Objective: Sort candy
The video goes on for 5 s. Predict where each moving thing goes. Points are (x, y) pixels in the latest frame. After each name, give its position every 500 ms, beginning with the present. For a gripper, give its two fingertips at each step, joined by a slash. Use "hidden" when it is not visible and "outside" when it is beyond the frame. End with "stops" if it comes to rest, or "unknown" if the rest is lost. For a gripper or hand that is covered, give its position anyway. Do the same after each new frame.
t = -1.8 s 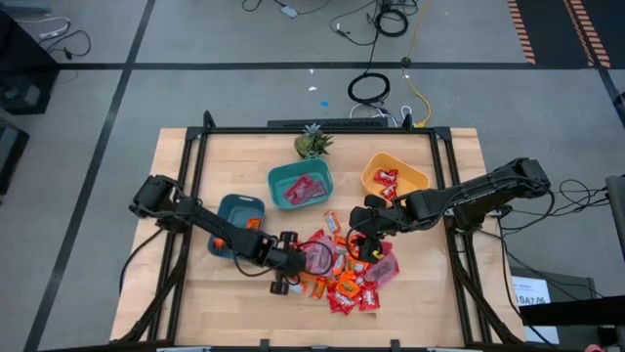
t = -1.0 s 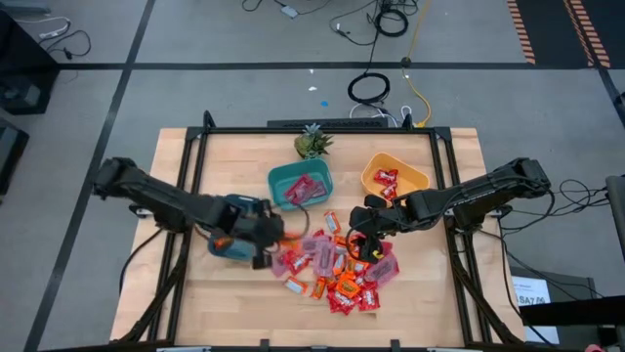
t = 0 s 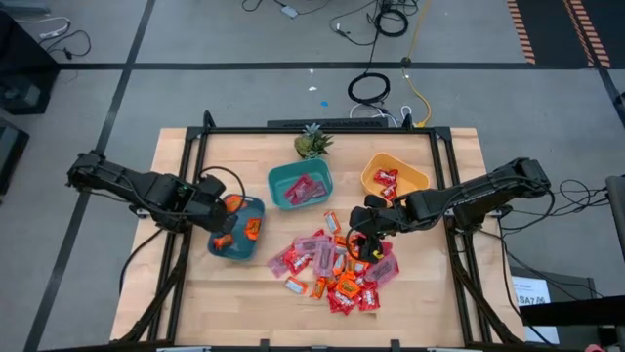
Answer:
orange candy packet: (232, 203) (230, 230) (230, 230) hidden hidden (228, 232) (228, 231) hidden hidden (228, 230) (228, 230)
robot's left gripper: (225, 209)/(225, 209) (224, 209)/(227, 211) (226, 210)/(229, 211) (247, 214)/(248, 217) (257, 216)/(258, 220) (263, 217)/(264, 220) (267, 215)/(269, 221) (268, 208)/(270, 218) (294, 227)/(295, 237) (311, 244)/(311, 254) (308, 246)/(308, 251)

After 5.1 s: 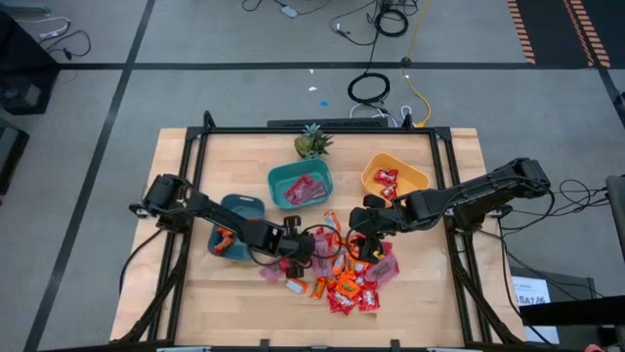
pink translucent candy packet: (312, 245) (310, 236) (305, 198) (302, 178) (301, 180) (299, 191) (297, 196) stops
robot's left gripper: (307, 247)/(307, 248) (304, 237)/(304, 237) (301, 203)/(301, 203) (295, 178)/(296, 179) (294, 176)/(295, 178) (290, 174)/(293, 180) (293, 188)/(296, 194) (290, 197)/(293, 203) (290, 204)/(292, 211) stops
robot's right gripper: (351, 241)/(353, 229) (351, 241)/(353, 229) (351, 241)/(353, 229) (351, 241)/(353, 229) (350, 241)/(351, 229) (348, 241)/(350, 229) (348, 241)/(350, 230) (355, 239)/(361, 230) (365, 236)/(374, 229) stops

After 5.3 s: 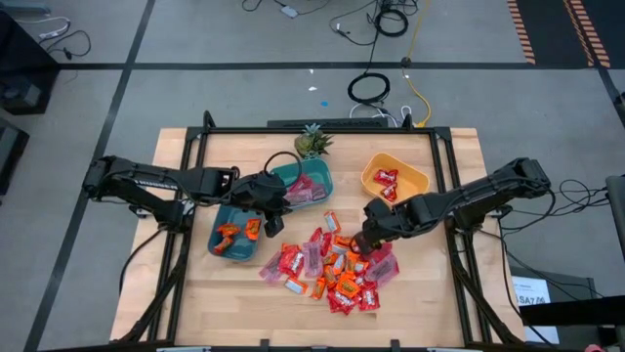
red candy packet: (364, 281) hidden hidden hidden (370, 268) (386, 244) (405, 203) (405, 193) (408, 180) (408, 186) (408, 191)
robot's right gripper: (365, 237)/(374, 231) (370, 257)/(380, 252) (359, 285)/(368, 280) (363, 285)/(365, 284) (368, 277)/(368, 276) (390, 246)/(390, 246) (408, 204)/(408, 204) (407, 193)/(407, 193) (412, 181)/(412, 181) (412, 177)/(417, 175) (412, 178)/(417, 175)

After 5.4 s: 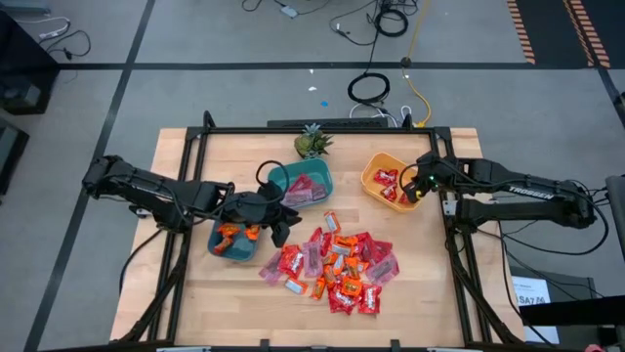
orange and white candy packet: (339, 263) (339, 263) (339, 263) (339, 263) (339, 263) (339, 263) (339, 263) (339, 263) (338, 262) (336, 261) (331, 243)
robot's left gripper: (299, 213)/(302, 219) (299, 205)/(303, 211) (297, 203)/(302, 209) (295, 196)/(303, 206) (298, 202)/(306, 213) (310, 222)/(314, 237) (317, 243)/(319, 258) (340, 247)/(340, 262) (326, 254)/(327, 268) (325, 260)/(326, 266) (325, 252)/(325, 253)

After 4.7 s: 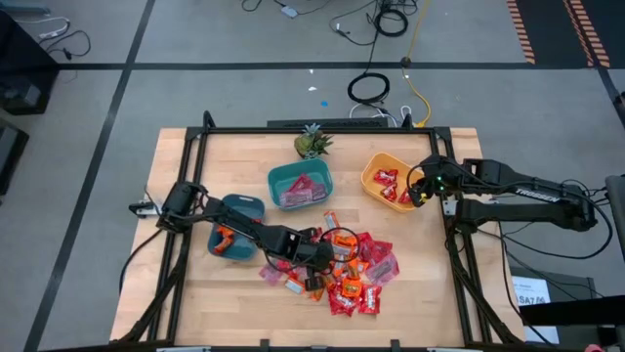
orange and white candy packet: (336, 261) (328, 231) (273, 215) (253, 213) (251, 216) (252, 222) (253, 224) hidden hidden hidden (253, 226)
robot's left gripper: (325, 262)/(325, 264) (322, 238)/(323, 240) (267, 215)/(268, 216) (249, 216)/(250, 217) (246, 218)/(248, 220) (242, 217)/(248, 220) (253, 223)/(260, 226) (276, 219)/(281, 223) (308, 225)/(313, 233) (324, 242)/(329, 251) (308, 250)/(315, 256)
robot's right gripper: (412, 185)/(417, 182) (412, 185)/(417, 182) (412, 185)/(417, 182) (412, 185)/(417, 182) (412, 185)/(417, 183) (410, 192)/(415, 189) (417, 192)/(420, 189) (418, 193)/(422, 191) (418, 193)/(422, 191) (418, 193)/(422, 191) (422, 197)/(426, 194)

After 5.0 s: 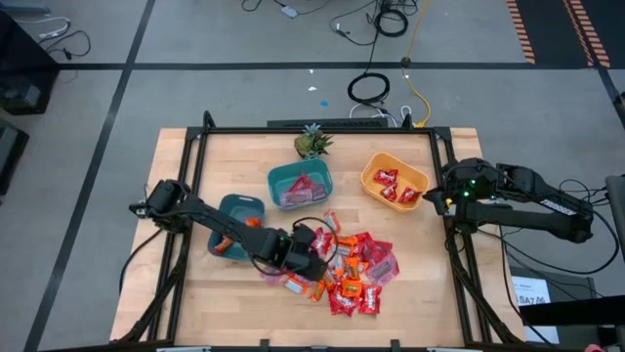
robot's left gripper: (308, 250)/(315, 256) (311, 273)/(317, 278) (319, 287)/(325, 291) (318, 288)/(324, 293) (317, 287)/(318, 288) (318, 287)/(318, 287) (319, 288)/(320, 288) (307, 276)/(307, 276) (292, 248)/(292, 248) (297, 245)/(299, 247) (302, 241)/(305, 243)

